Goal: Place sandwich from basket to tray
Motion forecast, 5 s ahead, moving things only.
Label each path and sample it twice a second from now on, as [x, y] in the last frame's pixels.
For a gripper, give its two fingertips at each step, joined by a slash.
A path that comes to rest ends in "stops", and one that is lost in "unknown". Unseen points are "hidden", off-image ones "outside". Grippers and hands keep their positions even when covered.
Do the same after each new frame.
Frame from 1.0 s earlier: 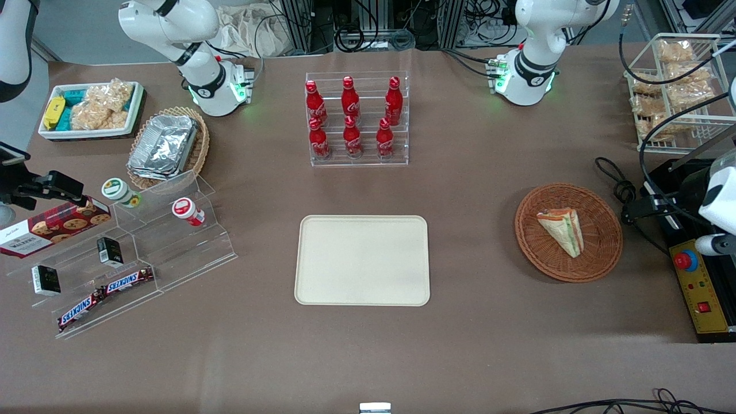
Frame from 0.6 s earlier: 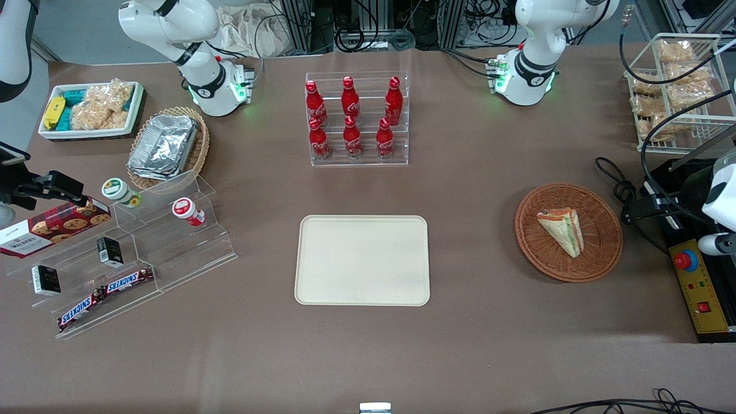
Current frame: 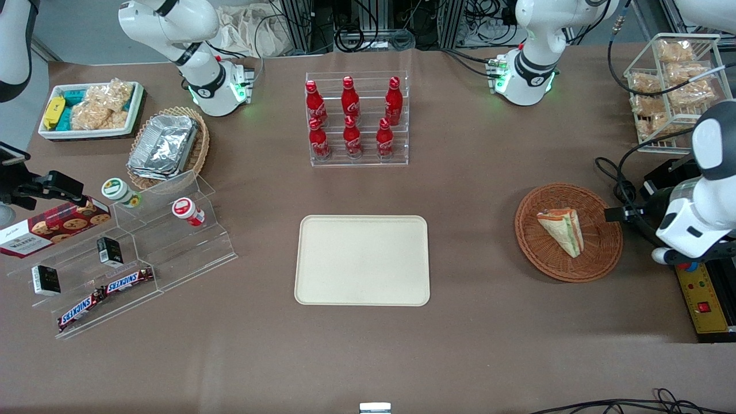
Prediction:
wrapped triangular sandwich: [562, 229] [562, 229] [562, 229] [569, 223] [601, 217] [576, 223] [492, 238] hidden hidden [412, 256] [412, 256]
gripper: [607, 220]/[646, 214] [580, 234]/[610, 221] [563, 238]/[587, 222] [562, 235]/[576, 225] [596, 222]/[604, 217] [620, 216]/[626, 213] [492, 239]/[498, 238] [417, 252]/[423, 252] [408, 257]/[419, 258] [411, 255]/[445, 253] [512, 237]/[554, 234]

